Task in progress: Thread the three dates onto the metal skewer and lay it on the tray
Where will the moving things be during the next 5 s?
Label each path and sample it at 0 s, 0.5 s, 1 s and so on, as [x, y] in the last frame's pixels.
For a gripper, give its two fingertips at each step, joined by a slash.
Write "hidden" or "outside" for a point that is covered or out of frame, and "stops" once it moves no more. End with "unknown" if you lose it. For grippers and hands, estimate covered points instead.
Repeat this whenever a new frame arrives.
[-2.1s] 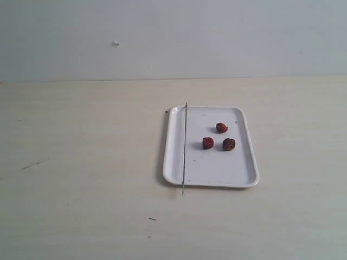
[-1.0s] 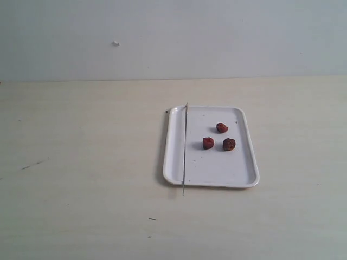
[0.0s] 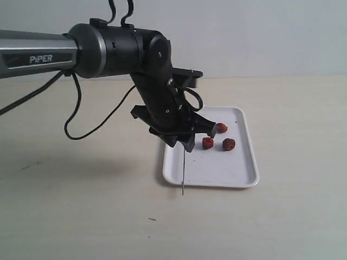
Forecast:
thin metal skewer: [185, 149] [185, 149] [184, 148] [180, 137] [170, 106] [166, 107] [148, 108] [127, 93] [115, 84] [118, 81] [114, 83]
robot's left gripper: [174, 145]/[193, 150] [179, 156]/[197, 160] [178, 163]/[194, 165] [171, 152]/[174, 152] [162, 115]/[163, 116] [157, 116]/[158, 117] [133, 110]/[134, 110] [88, 98]/[88, 98] [93, 95]/[94, 95] [100, 94]/[100, 94] [94, 95]/[94, 95]
robot's right gripper: outside outside outside outside outside outside outside outside outside [242, 125]/[243, 125] [220, 132]/[242, 130]

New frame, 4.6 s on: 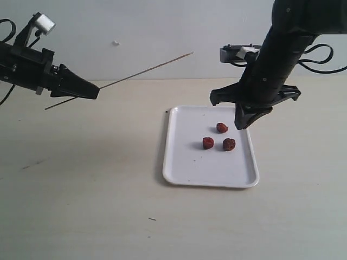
thin metal skewer: [119, 81] [113, 83] [107, 85] [107, 85] [107, 85] [110, 89] [124, 107] [133, 102] [140, 98] [142, 95] [149, 91]
dark red-brown date: [229, 144] [229, 144] [229, 144] [229, 144] [229, 144] [226, 134] [211, 93] [200, 78] [193, 64] [201, 61] [204, 64]
robot's left gripper: [100, 94]/[100, 94] [93, 95]/[94, 95] [93, 95]/[94, 95] [93, 95]/[94, 95] [93, 95]/[94, 96] [94, 96]/[94, 96] [111, 116]/[112, 115] [117, 110]/[118, 109] [131, 108]/[132, 108] [134, 106]/[135, 106] [139, 102]/[140, 102]
robot's right gripper: [236, 128]/[239, 128] [219, 136]/[241, 134] [218, 148]/[239, 146] [217, 149]/[238, 147] [221, 150]/[235, 148] [219, 139]/[234, 139] [203, 93]/[215, 98] [188, 69]/[198, 79] [184, 59]/[192, 71] [197, 54]/[203, 66] [198, 60]/[204, 73]

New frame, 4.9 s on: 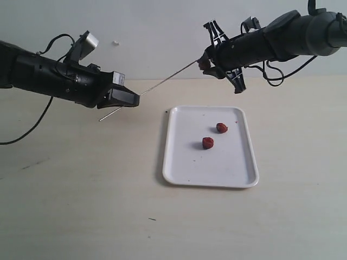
thin metal skewer: [149, 90] [152, 93] [155, 95] [154, 95] [152, 94] [155, 92] [162, 88] [169, 84] [169, 82] [168, 82] [164, 81]
dark red-brown date: [204, 64] [205, 63] [206, 61] [204, 61] [200, 62] [196, 63] [190, 66] [183, 69] [177, 73] [174, 75] [173, 72]
robot's left gripper: [139, 102]/[140, 102] [139, 103]/[139, 103] [147, 107]/[147, 107] [145, 106]/[145, 106] [147, 104]/[147, 104] [147, 105]/[148, 105] [151, 101]/[151, 101] [159, 101]/[160, 101] [161, 98]/[162, 98] [161, 98]/[162, 98] [157, 95]/[158, 95]
robot's right gripper: [199, 60]/[205, 72] [204, 54]/[209, 67] [203, 55]/[208, 67] [200, 57]/[205, 70] [194, 59]/[200, 71] [192, 60]/[197, 69] [191, 60]/[196, 69] [177, 65]/[183, 73] [170, 70]/[176, 78] [160, 68]/[176, 85] [174, 62]/[197, 76]

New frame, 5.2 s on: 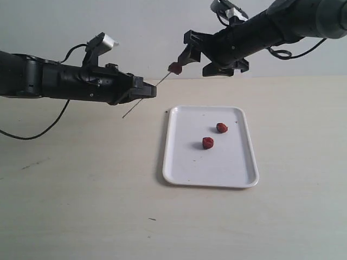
thin metal skewer: [165, 77] [143, 57] [124, 51] [120, 50] [120, 50] [120, 50] [120, 50] [122, 59] [123, 90] [123, 104] [125, 103]
dark red-brown date: [175, 68] [154, 48] [135, 42] [131, 41] [131, 41] [131, 41] [131, 41] [133, 51] [137, 82] [137, 95] [139, 95]
small red date: [222, 128] [222, 128] [222, 128] [222, 128] [222, 128] [222, 128] [222, 129] [222, 115] [206, 85] [195, 62] [191, 53]
robot's left gripper: [156, 92]/[157, 92] [133, 75]/[133, 75] [110, 69]/[111, 69] [110, 69]/[111, 69] [110, 69]/[111, 69] [110, 69]/[111, 69] [111, 69]/[111, 69] [111, 74]/[111, 74] [112, 110]/[112, 109] [112, 120]/[112, 119] [115, 121]/[115, 121]
robot's right gripper: [177, 61]/[202, 72] [208, 37]/[235, 34] [212, 104]/[233, 93] [207, 129]/[226, 117] [213, 138]/[232, 126] [214, 136]/[229, 126] [217, 135]/[226, 130] [217, 120]/[228, 118] [197, 79]/[205, 85] [189, 58]/[196, 67] [184, 46]/[189, 56]

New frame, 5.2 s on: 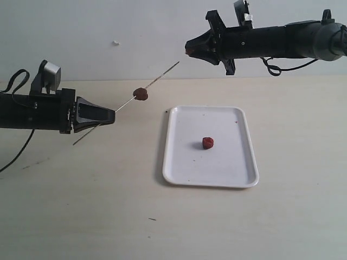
thin metal skewer: [126, 103] [138, 97] [142, 96] [142, 94] [141, 92] [141, 92] [141, 92] [141, 92] [142, 92] [148, 92] [158, 85]
dark red-brown date: [140, 94] [151, 89] [155, 87] [155, 84] [155, 82] [155, 83] [155, 82] [155, 82] [156, 83] [161, 83] [169, 76]
small red date: [190, 50] [190, 50] [189, 48] [200, 43] [197, 42] [191, 42] [193, 42] stops
robot's left gripper: [117, 118]/[117, 117] [132, 114]/[132, 114] [132, 112]/[132, 111] [132, 110]/[132, 109] [132, 108]/[132, 107] [132, 108]/[132, 108] [132, 108]/[132, 107] [132, 108]/[132, 107] [132, 107]/[132, 106] [141, 109]/[141, 109] [146, 104]/[146, 103]
robot's right gripper: [185, 45]/[188, 53] [185, 46]/[188, 52] [184, 43]/[187, 50] [196, 38]/[198, 44] [193, 36]/[195, 43] [187, 37]/[189, 44] [190, 37]/[192, 43] [189, 37]/[191, 43] [190, 40]/[192, 46] stops

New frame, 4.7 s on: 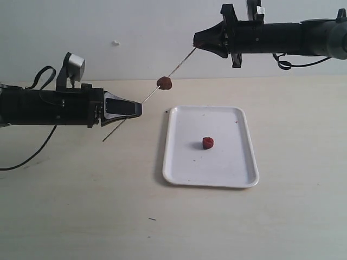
thin metal skewer: [152, 93] [161, 81] [169, 70] [174, 62] [176, 58] [177, 57] [177, 57] [177, 57] [177, 57] [176, 57] [169, 56]
dark red-brown date: [164, 83] [172, 72] [180, 61] [184, 54] [187, 50] [187, 49] [187, 49] [187, 49] [187, 49] [186, 49] [179, 48]
robot's left gripper: [144, 110]/[145, 110] [151, 99]/[152, 98] [163, 80]/[164, 80] [165, 79]/[166, 78] [166, 74]/[167, 74] stops
robot's right gripper: [191, 39]/[194, 45] [193, 38]/[195, 44] [182, 41]/[185, 47] [180, 43]/[183, 49] [176, 37]/[182, 53] [176, 35]/[182, 52] [177, 29]/[182, 46] [177, 25]/[183, 48] [180, 26]/[186, 50] [188, 23]/[194, 49] [207, 22]/[213, 47]

